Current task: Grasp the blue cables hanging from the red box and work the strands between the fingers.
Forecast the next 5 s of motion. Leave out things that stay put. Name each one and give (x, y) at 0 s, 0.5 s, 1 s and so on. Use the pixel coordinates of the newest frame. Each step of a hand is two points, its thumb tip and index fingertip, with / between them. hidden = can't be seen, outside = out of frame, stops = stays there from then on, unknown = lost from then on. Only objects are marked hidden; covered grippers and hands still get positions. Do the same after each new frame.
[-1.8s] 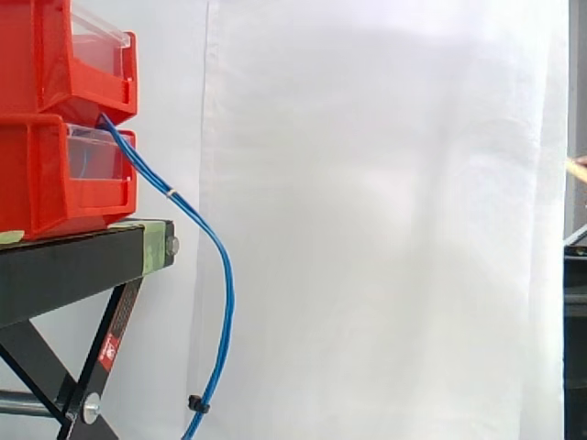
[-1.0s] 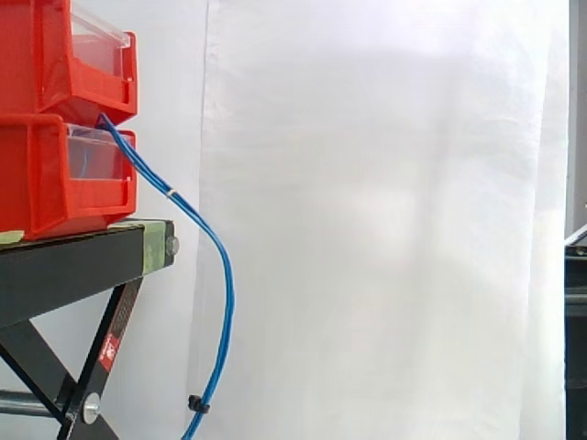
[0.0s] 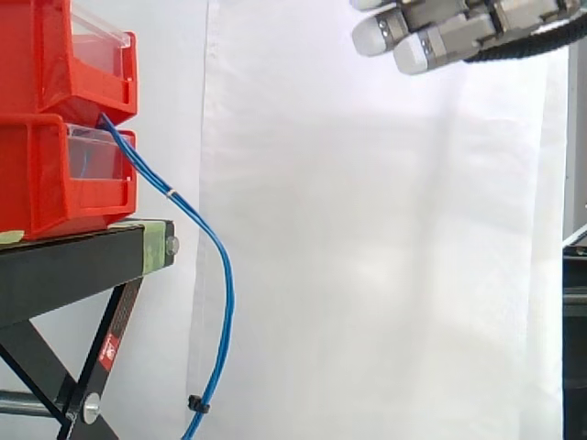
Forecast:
blue cable bundle: (227, 266) (227, 266) (227, 266) (211, 269) (216, 268) (222, 267) stops
five-fingered robot hand: outside (518, 0)/(343, 90) (512, 35)/(339, 184) (388, 115)/(242, 267) (332, 132)/(205, 273) (319, 130)/(199, 265) (276, 153)/(164, 283) (237, 160)/(131, 287) (220, 160)/(117, 280) (205, 161)/(107, 272) (196, 152)/(101, 261)

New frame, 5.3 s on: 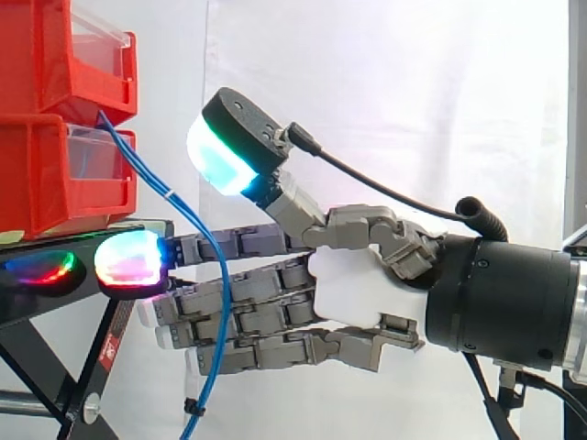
blue cable bundle: (224, 267) (224, 267) (224, 267) (224, 267) (225, 266) (229, 265) (234, 265) (251, 263) (272, 259) (280, 257) (280, 256)
five-fingered robot hand: (195, 151)/(101, 260) (199, 156)/(106, 262) (204, 160)/(114, 263) (205, 162)/(116, 265) (203, 162)/(113, 267) (200, 158)/(107, 268) (199, 156)/(104, 270) (199, 156)/(104, 271) (199, 160)/(104, 273) (196, 165)/(105, 275) (193, 162)/(100, 274)

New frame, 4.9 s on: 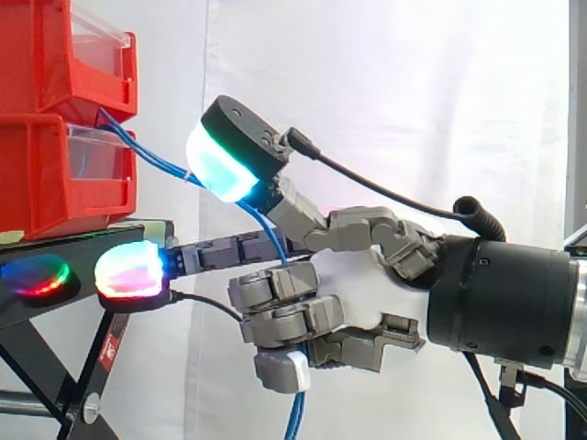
blue cable bundle: (281, 255) (279, 263) (279, 278) (280, 292) (280, 298) stops
five-fingered robot hand: (194, 159)/(101, 272) (190, 170)/(97, 283) (195, 214)/(112, 325) (200, 257)/(126, 366) (202, 275)/(132, 382) stops

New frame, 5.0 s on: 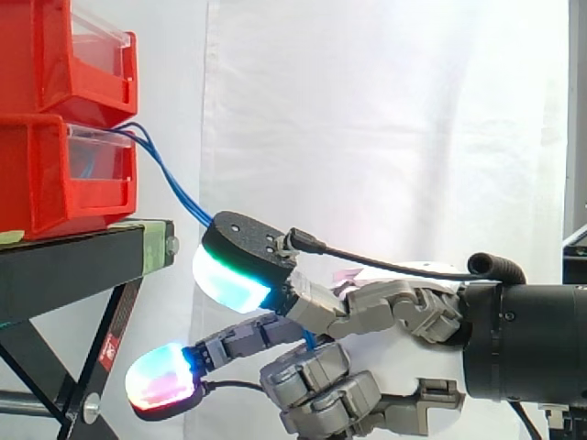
blue cable bundle: (280, 298) (280, 298) (280, 298) (280, 298) (280, 298) (285, 290) (291, 282) (310, 257) (327, 227) (347, 183) (358, 190)
five-fingered robot hand: (202, 275)/(132, 382) (202, 275)/(132, 382) (202, 275)/(132, 382) (202, 274)/(132, 381) (202, 274)/(132, 381) (196, 254)/(127, 372) (190, 235)/(123, 362) (191, 182)/(124, 322) (215, 136)/(148, 280) (230, 37)/(153, 187) (237, 50)/(176, 175)

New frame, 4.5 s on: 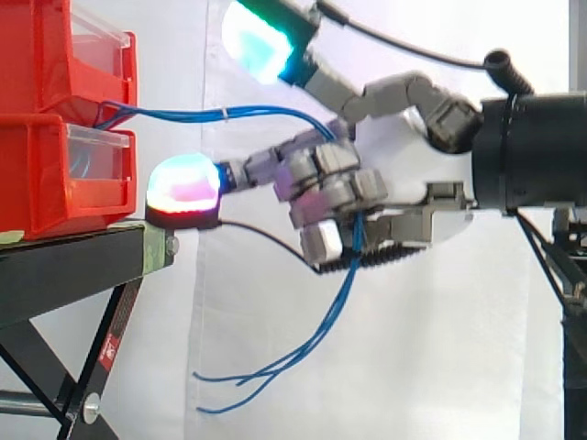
blue cable bundle: (347, 183) (358, 190) (369, 196) (376, 198) (368, 181) (360, 163) (360, 161) (359, 160) (360, 161) (365, 165) (365, 164)
five-fingered robot hand: (230, 37)/(153, 187) (237, 50)/(176, 175) (245, 63)/(200, 163) (248, 72)/(217, 149) (235, 65)/(213, 124) (223, 58)/(208, 99) (218, 73)/(204, 111) (216, 69)/(206, 107) (215, 61)/(207, 100) (218, 77)/(198, 111) (217, 71)/(203, 107)

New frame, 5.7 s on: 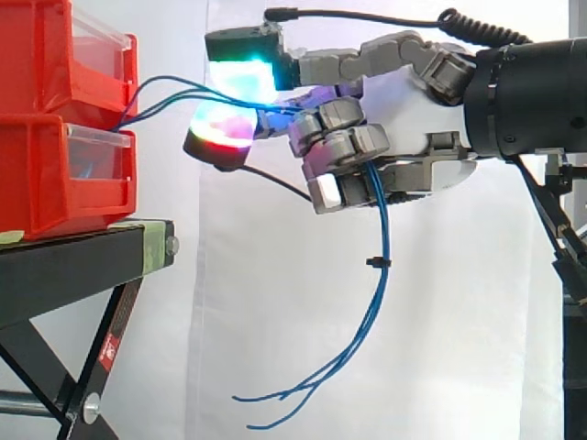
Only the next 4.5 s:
five-fingered robot hand: (218, 86)/(198, 118) (215, 61)/(211, 104) (214, 69)/(208, 110) (215, 65)/(209, 106) (218, 60)/(211, 99) (221, 55)/(215, 91) (214, 77)/(210, 103) (216, 84)/(207, 104) (223, 114)/(193, 83) (224, 104)/(192, 72)

